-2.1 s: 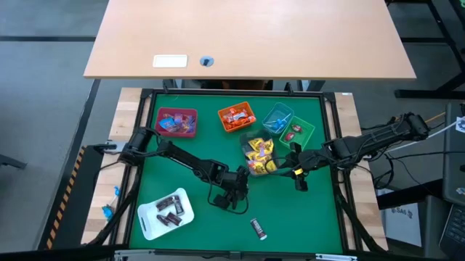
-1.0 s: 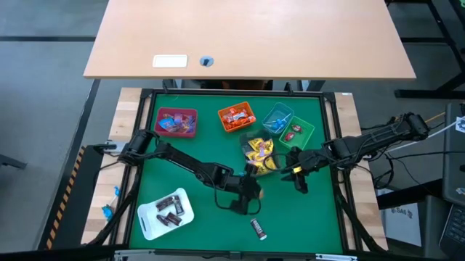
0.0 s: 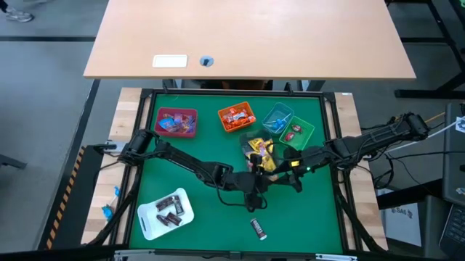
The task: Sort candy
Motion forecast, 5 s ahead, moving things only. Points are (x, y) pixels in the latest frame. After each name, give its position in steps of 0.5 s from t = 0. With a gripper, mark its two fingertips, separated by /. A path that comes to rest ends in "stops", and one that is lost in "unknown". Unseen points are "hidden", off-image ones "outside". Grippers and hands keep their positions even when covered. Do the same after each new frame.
gold wrapped candy: (272, 178) (272, 178) (272, 177) (272, 171) hidden hidden hidden hidden (294, 141) stops
robot's left gripper: (275, 174)/(275, 180) (277, 174)/(277, 179) (277, 173)/(277, 180) (277, 168)/(278, 180) (277, 169)/(278, 180) (277, 171)/(277, 182) (266, 187)/(263, 197) (255, 186)/(249, 194) (252, 185)/(246, 193) (247, 189)/(243, 194) (245, 191)/(244, 192)
robot's right gripper: (273, 182)/(273, 173) (273, 182)/(273, 174) (273, 180)/(273, 176) (276, 175)/(277, 171) (292, 142)/(295, 138) (294, 133)/(298, 128) (293, 137)/(299, 128) (290, 142)/(296, 134) (289, 146)/(295, 137) stops

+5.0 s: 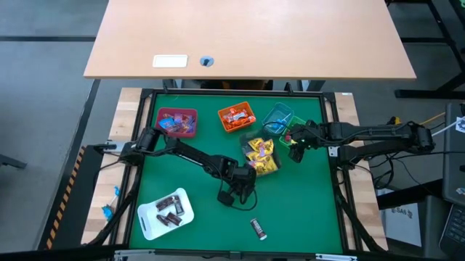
robot's left gripper: (245, 191)/(244, 192) (247, 192)/(247, 192) (266, 191)/(266, 191) (285, 176)/(285, 176) (289, 135)/(289, 135) (287, 111)/(287, 111) (283, 118)/(283, 118) (281, 116)/(284, 121) (267, 127)/(269, 133) (248, 184)/(247, 191) (243, 204)/(240, 211)
robot's right gripper: (288, 147)/(294, 138) (288, 152)/(292, 144) (288, 162)/(291, 154) (285, 157)/(289, 149) (283, 146)/(285, 138) (280, 144)/(281, 135) (278, 141)/(280, 132) (275, 145)/(277, 135) (280, 172)/(278, 161) (277, 208)/(275, 194) (266, 222)/(268, 210)

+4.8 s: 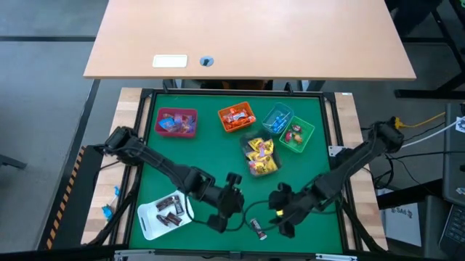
robot's left gripper: (243, 202)/(241, 209) (242, 206)/(239, 213) (240, 210)/(237, 217) stops
robot's right gripper: (269, 221)/(270, 209) (262, 220)/(268, 211) (263, 226)/(270, 219) (258, 233)/(265, 226) (257, 235)/(266, 226) (256, 235)/(264, 225) (257, 235)/(264, 225) (254, 237)/(261, 227) (255, 231)/(261, 221) (256, 232)/(262, 222) (260, 231)/(263, 224)

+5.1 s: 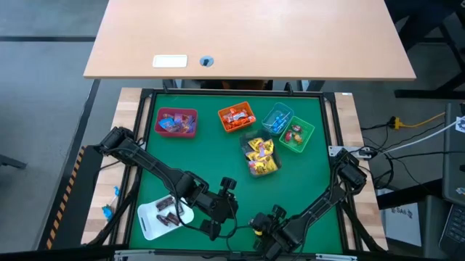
brown wrapped chocolate bar: (257, 228) (257, 228) (256, 225) (248, 216) (225, 206) (194, 204) (178, 210) (166, 216) (170, 219) (175, 223) (175, 223)
robot's left gripper: (237, 208)/(234, 215) (237, 208)/(234, 215) (228, 204)/(224, 212) (222, 199)/(219, 207) (205, 192)/(202, 200) (193, 178)/(190, 187) (195, 172)/(192, 181) (195, 172)/(192, 180) (195, 172)/(192, 180) (188, 167)/(185, 176) (174, 156)/(171, 165)
robot's right gripper: (260, 230)/(263, 225) (261, 229)/(264, 225) (259, 225)/(261, 220) (253, 217)/(255, 212) (234, 208)/(235, 203) (194, 200)/(195, 195) (181, 206)/(181, 201) (174, 216)/(174, 210) (175, 219)/(173, 208) (179, 222)/(177, 217) (189, 212)/(189, 212)

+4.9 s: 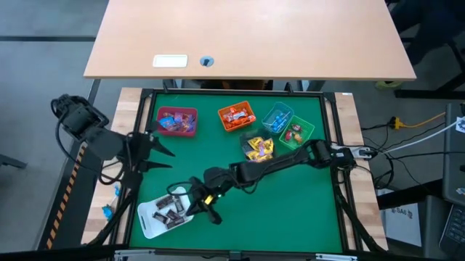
robot's left gripper: (175, 158)/(172, 167) (176, 153)/(173, 162) (175, 143)/(175, 152) (179, 143)/(178, 151) (181, 142)/(181, 149) (186, 136)/(186, 143) (188, 139)/(189, 145) (189, 142)/(189, 148) (189, 145)/(189, 151) (189, 150)/(189, 156) (189, 152)/(188, 159)
robot's right gripper: (185, 216)/(185, 215) (215, 187)/(215, 187) (268, 153)/(268, 153) (280, 156)/(280, 156) (299, 158)/(299, 158) (314, 153)/(314, 152) (303, 158)/(303, 158) (296, 162)/(296, 161) (293, 156)/(293, 156) (293, 151)/(293, 151) (293, 145)/(293, 145)

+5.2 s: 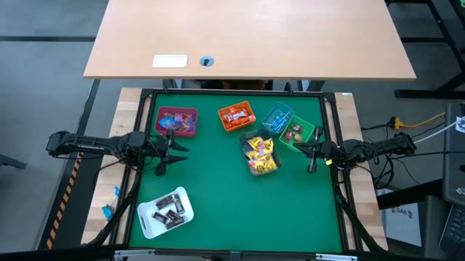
robot's left gripper: (189, 152)/(188, 159) (189, 152)/(188, 159) (189, 149)/(189, 155) (189, 149)/(189, 155) (187, 146)/(186, 152) (182, 143)/(181, 149) (182, 142)/(181, 149) (182, 142)/(181, 149) (184, 146)/(184, 152) stops

